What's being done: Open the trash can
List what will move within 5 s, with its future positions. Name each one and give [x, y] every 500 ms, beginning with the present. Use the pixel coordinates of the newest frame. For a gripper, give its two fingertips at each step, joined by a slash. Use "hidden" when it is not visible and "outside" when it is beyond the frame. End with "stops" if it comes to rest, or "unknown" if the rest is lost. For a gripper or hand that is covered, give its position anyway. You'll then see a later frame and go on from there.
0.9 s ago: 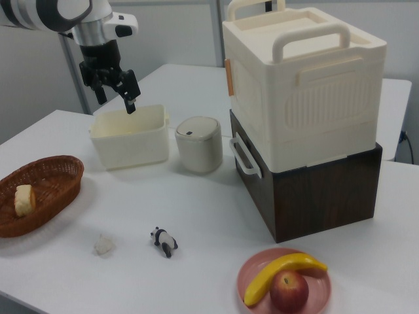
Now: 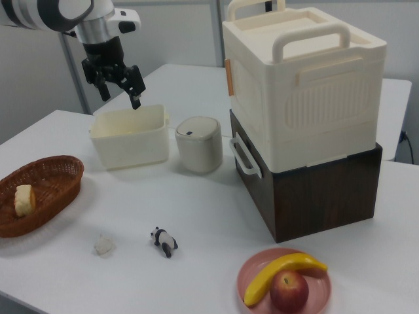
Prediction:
gripper: [138, 107]/[110, 101] [134, 109]/[119, 106] [132, 103]/[132, 103] [158, 99]/[158, 99] [175, 101]/[174, 101] [183, 110]/[183, 110] [193, 118]/[193, 118] [193, 121]/[193, 121] [191, 128]/[191, 128] [191, 131]/[191, 131] [191, 132]/[191, 132]

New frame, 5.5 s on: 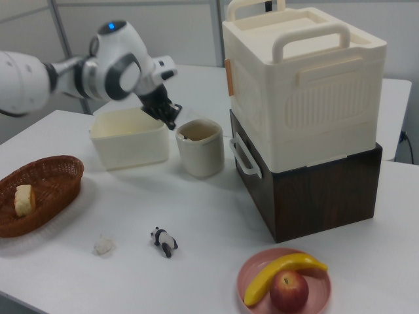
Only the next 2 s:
gripper: [176, 129]/[175, 129] [147, 123]/[147, 122] [148, 138]/[130, 135] [147, 128]/[119, 125] [145, 122]/[120, 112]

